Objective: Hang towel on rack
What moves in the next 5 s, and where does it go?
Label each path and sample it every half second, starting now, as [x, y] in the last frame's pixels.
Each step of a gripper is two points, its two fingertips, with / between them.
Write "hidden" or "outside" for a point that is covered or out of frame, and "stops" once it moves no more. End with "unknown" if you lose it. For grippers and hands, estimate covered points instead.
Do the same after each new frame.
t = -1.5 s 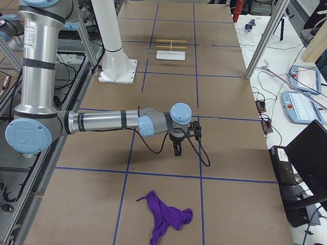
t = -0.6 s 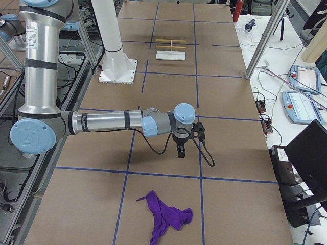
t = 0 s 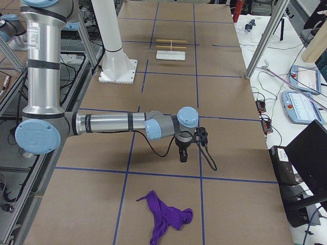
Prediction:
purple towel: [166, 216] [166, 216] [166, 216] [166, 216] [166, 216] [164, 211] [171, 163] [178, 114] [178, 81] [174, 67] [172, 61]
robot's left gripper: outside/[173, 0] outside/[173, 0] outside/[173, 0] outside/[173, 0] outside/[174, 0] outside/[174, 0] outside/[178, 0] outside/[181, 0] [186, 6]/[187, 5] [187, 19]/[189, 18] [179, 34]/[184, 33]
robot's right gripper: [177, 145]/[179, 161] [166, 162]/[167, 178] [158, 179]/[158, 195] [153, 186]/[153, 201] [152, 192]/[152, 195] [158, 176]/[158, 176] [171, 133]/[171, 134] [180, 86]/[180, 86] [178, 56]/[178, 56] [173, 43]/[173, 43] [171, 38]/[171, 38]

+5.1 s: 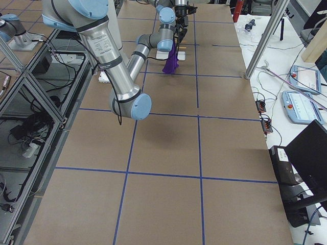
purple towel: [171, 59] [171, 58] [172, 57] [172, 57] [172, 57] [172, 60] [172, 60] [175, 48] [178, 40] [178, 39] [177, 42]
robot's left gripper: [178, 36]/[183, 35] [174, 41]/[181, 40] [172, 44]/[178, 44] [173, 45]/[175, 45] [174, 45]/[174, 45] [174, 45]/[174, 45] [174, 42]/[174, 42] [176, 30]/[176, 30] [175, 18]/[175, 18] [176, 20]/[176, 20] [175, 19]/[177, 20]
robot's right gripper: [171, 37]/[171, 38] [170, 36]/[170, 36] [170, 35]/[170, 35] [171, 35]/[171, 36] [171, 36]/[171, 36] [172, 34]/[170, 37] [175, 31]/[168, 43] [177, 42]/[169, 54] [178, 47]/[170, 58] [178, 47]/[170, 59] [180, 52]/[172, 64]

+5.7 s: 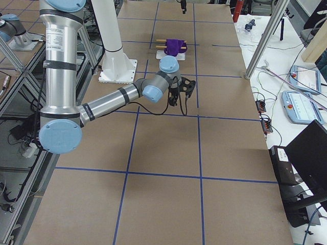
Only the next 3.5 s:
robot's left gripper: [183, 11]/[182, 14] outside/[182, 4] outside/[178, 0] outside outside outside outside outside
robot's right gripper: [181, 91]/[175, 103] [180, 126]/[178, 142] [170, 148]/[172, 165] [168, 151]/[169, 168] [168, 149]/[169, 167] [167, 146]/[169, 163] [170, 144]/[172, 160] [173, 143]/[175, 159]

